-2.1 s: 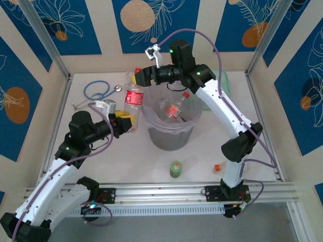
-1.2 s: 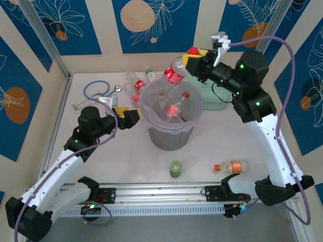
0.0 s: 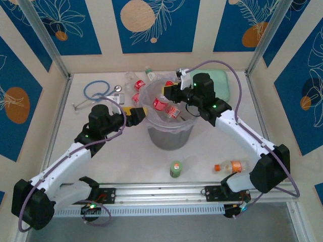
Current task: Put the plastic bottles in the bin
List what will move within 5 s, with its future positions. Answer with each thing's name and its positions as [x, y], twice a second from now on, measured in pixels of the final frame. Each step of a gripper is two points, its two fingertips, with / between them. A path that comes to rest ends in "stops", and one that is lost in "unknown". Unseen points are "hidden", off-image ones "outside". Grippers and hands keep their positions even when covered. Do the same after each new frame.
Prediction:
clear cola bottle with red label: [160, 104] [166, 105] [166, 101] [166, 100] [166, 100] [160, 104] [157, 106] [161, 105] [165, 105] [166, 102] [166, 100]
robot's left gripper: [134, 108]/[145, 109] [136, 106]/[147, 107] [137, 106]/[148, 106] [138, 105]/[149, 105] [140, 104]/[151, 104] [141, 103]/[151, 104] [141, 103]/[152, 103] [140, 104]/[152, 103] [122, 93]/[137, 90] [121, 100]/[135, 93] [127, 104]/[139, 96]
robot's right gripper: [163, 88]/[167, 87] [168, 82]/[179, 76] [191, 78]/[197, 78] [185, 79]/[188, 79] [180, 79]/[181, 79] [168, 83]/[170, 83] [160, 87]/[161, 86] [166, 86]/[169, 86] [170, 85]/[180, 84] [185, 87]/[196, 85] [194, 92]/[205, 91]

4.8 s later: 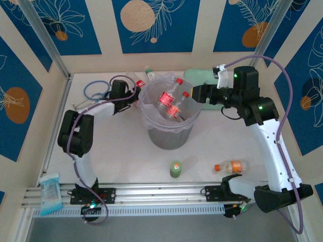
grey bin with plastic liner: [171, 111] [171, 111] [171, 111] [171, 111] [171, 111] [171, 111] [170, 112] [170, 112] [169, 113] [168, 118] [167, 122]
clear bottle with orange-red label: [174, 111] [174, 111] [174, 111] [174, 111] [174, 111] [174, 111] [173, 112] [173, 114] [172, 116] [171, 121] [170, 126]
clear cola bottle with red label: [166, 100] [166, 100] [166, 100] [166, 100] [166, 100] [166, 100] [166, 101] [166, 102] [166, 103] [167, 108] [168, 112]
clear cola bottle with red label: [136, 97] [134, 97] [131, 97] [126, 100] [124, 104] [136, 106] [151, 96] [160, 105] [169, 114] [163, 119] [158, 125]
robot's left gripper: [126, 101]/[139, 93] [130, 106]/[140, 98] [128, 101]/[135, 96] [112, 97]/[121, 94] [122, 113]/[129, 116] [130, 116]/[137, 121] [122, 109]/[136, 116] [131, 106]/[145, 107] [135, 104]/[146, 104] [129, 105]/[140, 103] [129, 101]/[139, 99]
robot's right gripper: [192, 91]/[204, 90] [195, 94]/[206, 94] [197, 96]/[209, 96] [190, 96]/[201, 95] [142, 86]/[154, 80] [136, 85]/[142, 82] [173, 60]/[179, 57] [186, 70]/[194, 66] [173, 92]/[179, 89] [157, 99]/[163, 94] [153, 102]/[158, 97]

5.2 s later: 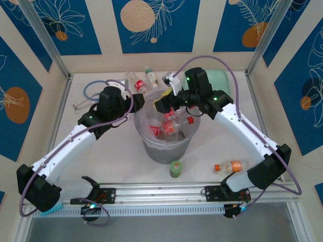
grey bin with plastic liner: [167, 125] [167, 125] [164, 124] [141, 121] [122, 124] [121, 125] [122, 124] [125, 122] [133, 121] stops
clear bottle with orange-red label: [170, 128] [170, 128] [168, 128] [146, 124] [129, 124] [127, 125] [129, 124] [132, 123] [139, 122] [141, 122] [142, 122]
clear cola bottle with red label: [169, 114] [169, 114] [167, 113] [140, 111] [118, 115] [116, 116] [117, 116] [121, 113] [130, 112] [131, 112] [132, 112]
clear cola bottle with red label: [155, 127] [153, 129] [149, 129] [131, 134] [121, 139] [120, 140] [121, 139] [124, 137] [131, 136] [133, 136] [134, 136]
robot's left gripper: [132, 98]/[142, 97] [136, 95]/[145, 95] [131, 95]/[137, 95] [102, 99]/[106, 98] [74, 119]/[77, 117] [78, 118]/[81, 116] [83, 116]/[86, 114] [88, 111]/[91, 110] [94, 110]/[101, 106] [89, 107]/[102, 101] [88, 107]/[101, 101]
robot's right gripper: [155, 104]/[163, 95] [191, 95]/[206, 95] [191, 117]/[196, 118] [164, 101]/[167, 101] [128, 95]/[133, 95] [152, 76]/[163, 76] [150, 87]/[164, 87] [154, 89]/[162, 89] [159, 83]/[164, 82] [161, 88]/[175, 91] [159, 97]/[170, 103]

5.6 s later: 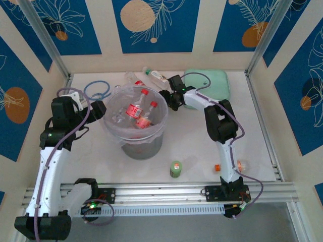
grey bin with plastic liner: [136, 120] [136, 120] [136, 120] [136, 120] [136, 120] [140, 119] [158, 114] [176, 109] [180, 108] stops
clear bottle with orange-red label: [143, 122] [143, 122] [143, 122] [143, 122] [142, 123] [146, 121] [164, 115] [181, 110] [185, 108] stops
clear cola bottle with red label: [133, 112] [133, 112] [133, 112] [133, 112] [133, 112] [137, 111] [154, 105] [172, 99] [176, 98] stops
clear cola bottle with red label: [135, 136] [135, 136] [135, 136] [135, 136] [135, 136] [138, 135] [154, 130] [171, 125] [174, 124] stops
clear bottle with blue label: [164, 104] [169, 99] [179, 84] [158, 97] [152, 116] [155, 120] [170, 117] [186, 115] [189, 114] stops
robot's left gripper: [88, 111]/[103, 105] [89, 113]/[103, 107] [98, 109]/[109, 103] [101, 114]/[110, 110] [101, 114]/[110, 110] [104, 115]/[114, 111] [125, 107]/[134, 105] [150, 97]/[165, 96] [114, 77]/[131, 72] [123, 83]/[136, 76] [131, 93]/[143, 85]
robot's right gripper: [159, 100]/[169, 106] [166, 101]/[171, 103] [189, 77]/[194, 78] [148, 96]/[153, 94] [146, 106]/[161, 102] [152, 98]/[157, 96] [177, 93]/[182, 92] [203, 89]/[209, 90] [208, 91]/[215, 92] [216, 100]/[225, 103] [210, 106]/[222, 110]

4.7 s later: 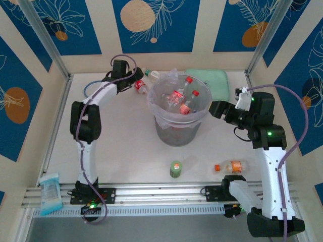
grey bin with plastic liner: [180, 108] [180, 108] [180, 108] [180, 108] [180, 108] [180, 108] [180, 108] [180, 108] [178, 108] [175, 109] [175, 113]
clear cola bottle with red label: [176, 98] [176, 98] [176, 98] [176, 98] [176, 98] [176, 98] [176, 98] [176, 98] [175, 100] [173, 105] [173, 107]
clear cola bottle with red label: [138, 84] [138, 86] [131, 80] [127, 73] [146, 85] [156, 85] [159, 77] [168, 71] [164, 84] [161, 95] [162, 99]
robot's left gripper: [127, 82]/[139, 74] [133, 93]/[145, 86] [131, 94]/[139, 90] [123, 81]/[133, 82] [148, 99]/[156, 104] [149, 96]/[157, 102] [142, 91]/[159, 102] [135, 94]/[150, 96] [141, 98]/[154, 99] stops
robot's right gripper: [211, 105]/[223, 110] [210, 106]/[222, 110] [210, 103]/[222, 107] [178, 85]/[191, 83] [157, 69]/[170, 67] [165, 65]/[171, 64] [177, 54]/[181, 53] [185, 49]/[190, 46] [170, 69]/[174, 66] [163, 75]/[167, 74] [169, 79]/[173, 78]

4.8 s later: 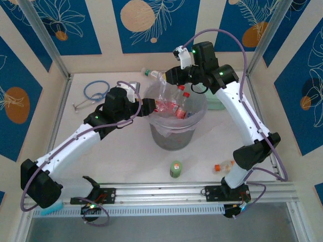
clear cola bottle with red label: [161, 98] [162, 100] [161, 103] [159, 107] [157, 110] stops
robot's left gripper: [142, 100]/[154, 101] [144, 100]/[155, 101] [140, 90]/[154, 91] [126, 82]/[141, 79] [128, 81]/[143, 79] [138, 89]/[155, 91] [142, 91]/[159, 94] [149, 98]/[164, 104] [147, 88]/[166, 97] [118, 76]/[134, 71] [139, 86]/[148, 75]
robot's right gripper: [166, 77]/[170, 76] [174, 79]/[178, 79] [175, 80]/[183, 81] [179, 87]/[191, 87] [186, 88]/[198, 87] [180, 102]/[188, 101] [176, 102]/[183, 100] [173, 100]/[180, 99] [175, 97]/[187, 95] [185, 89]/[200, 87] [201, 96]/[217, 97]

